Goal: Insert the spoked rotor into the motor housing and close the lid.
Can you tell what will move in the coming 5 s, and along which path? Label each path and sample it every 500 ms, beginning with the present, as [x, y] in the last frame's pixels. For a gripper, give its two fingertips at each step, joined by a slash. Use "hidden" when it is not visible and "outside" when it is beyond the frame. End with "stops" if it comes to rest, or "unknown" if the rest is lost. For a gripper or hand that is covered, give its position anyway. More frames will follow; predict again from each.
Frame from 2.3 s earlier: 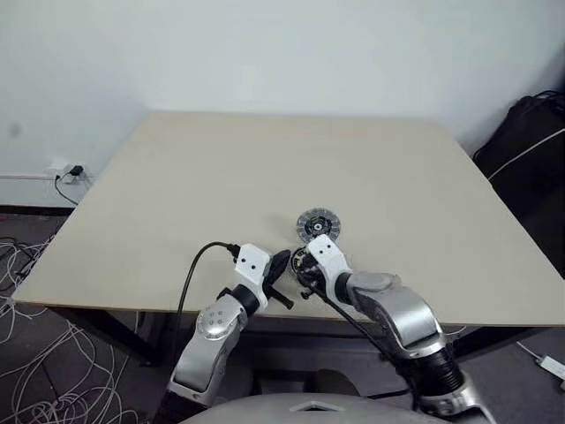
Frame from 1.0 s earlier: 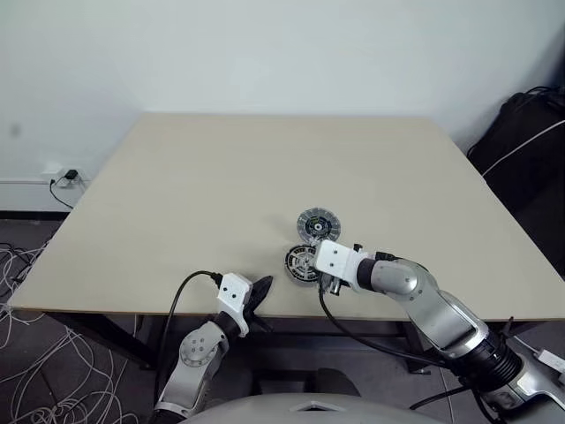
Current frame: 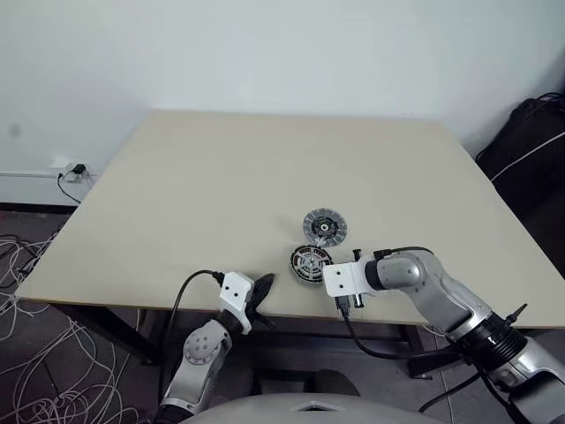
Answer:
spoked rotor: [311, 263] [311, 264] [313, 265] [313, 262] [313, 253] [311, 252] [310, 252] [308, 252] [308, 252] hidden hidden
round gray motor housing: [311, 266] [311, 267] [313, 269] [313, 266] [313, 256] [311, 254] stops
round gray lid: [325, 228] [334, 236] [347, 246] [352, 248] [351, 243] [348, 245] [346, 245] [342, 243] [329, 241] [307, 250] [308, 249]
left gripper: [272, 273]/[275, 276] [274, 270]/[277, 273] [275, 270]/[278, 272] [278, 269]/[280, 271] [284, 262]/[287, 264] [278, 264]/[281, 266] [277, 268]/[279, 270] [282, 268]/[285, 271] [277, 270]/[279, 272] stops
right gripper: [326, 275]/[330, 269] [321, 274]/[325, 268] [317, 274]/[322, 268] [309, 267]/[314, 261] [300, 250]/[305, 244] [327, 228]/[334, 224] [346, 231]/[353, 227] [342, 249]/[348, 245] [329, 251]/[336, 245] [307, 257]/[316, 248] [302, 254]/[317, 242]

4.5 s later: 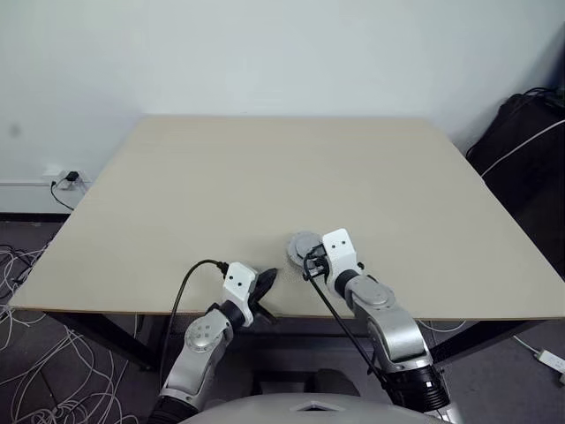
left gripper: [275, 268]/[278, 270] [276, 269]/[279, 271] [277, 270]/[279, 272] [276, 270]/[278, 272] [271, 262]/[273, 266] [273, 254]/[275, 257] [274, 247]/[276, 251] [271, 245]/[274, 249] [267, 245]/[270, 248] [260, 250]/[263, 253] [261, 254]/[264, 255]
right gripper: [307, 257]/[316, 248] [302, 254]/[317, 242] [298, 252]/[319, 235] [295, 250]/[320, 232] [294, 250]/[318, 232] [296, 252]/[318, 235] [301, 254]/[320, 238] [302, 255]/[321, 239] stops

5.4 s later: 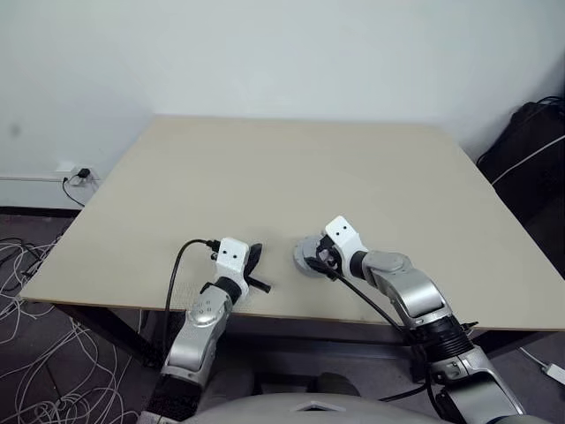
left gripper: [260, 243]/[262, 246] [280, 239]/[282, 242] [293, 240]/[295, 243] [307, 241]/[308, 244] [313, 246]/[314, 250] [316, 249]/[316, 252] [317, 250]/[317, 253] [317, 250]/[317, 253] [316, 249]/[316, 253] [309, 248]/[309, 252] [302, 247]/[302, 251]
right gripper: [305, 258]/[323, 242] [304, 258]/[322, 242] [304, 258]/[322, 241] [304, 259]/[322, 240] [304, 259]/[323, 240] [307, 270]/[327, 250] [315, 276]/[339, 258] [319, 263]/[337, 260] [324, 254]/[328, 261] [320, 249]/[326, 262] [316, 244]/[325, 264]

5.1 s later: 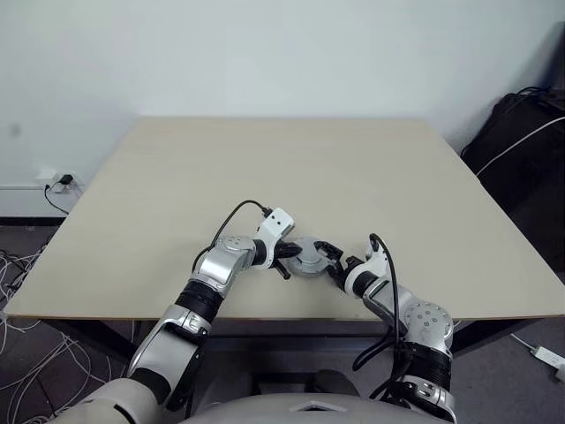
round gray motor housing: [307, 258] [305, 257] [303, 257] [302, 256] [302, 254] [293, 245] [276, 246] [268, 253] [262, 252] [242, 245] [241, 231]
round gray lid: [307, 254] [305, 253] [303, 252] [302, 252] [302, 249] [293, 240] [276, 239] [268, 249] [262, 248] [242, 242] [241, 227]
left gripper: [301, 247]/[301, 251] [297, 245]/[297, 249] [294, 243]/[294, 247] [283, 241]/[283, 245] [251, 244]/[252, 248] [260, 247]/[262, 252] [262, 238]/[262, 249] [266, 239]/[265, 251] [260, 240]/[259, 250] [239, 234]/[240, 242] [239, 217]/[241, 226]
right gripper: [315, 243]/[325, 264] [312, 248]/[320, 267] [309, 253]/[316, 270] [308, 258]/[313, 272] [309, 256]/[313, 270] [301, 249]/[306, 264] [285, 249]/[291, 263] [279, 257]/[284, 269] [281, 258]/[286, 269] [293, 263]/[300, 269] [304, 272]/[323, 269]

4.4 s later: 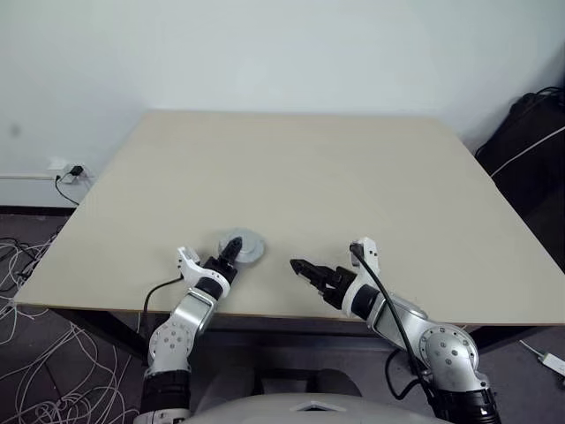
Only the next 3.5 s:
round gray motor housing: [242, 248] [241, 234] [240, 219] [238, 221] [236, 225] stops
round gray lid: [242, 245] [241, 230] [240, 216] [238, 217] [236, 220] stops
left gripper: [239, 237]/[240, 245] [239, 221]/[241, 229] [239, 205]/[241, 213] [229, 221]/[240, 228] [214, 250]/[239, 255] [202, 256]/[237, 260] [205, 250]/[240, 255] [207, 251]/[242, 256]
right gripper: [290, 261]/[295, 269] [302, 270]/[319, 269] [313, 280]/[342, 269] [317, 282]/[350, 271] [320, 280]/[354, 273] [331, 275]/[366, 271] [333, 269]/[369, 266] [330, 269]/[365, 266]

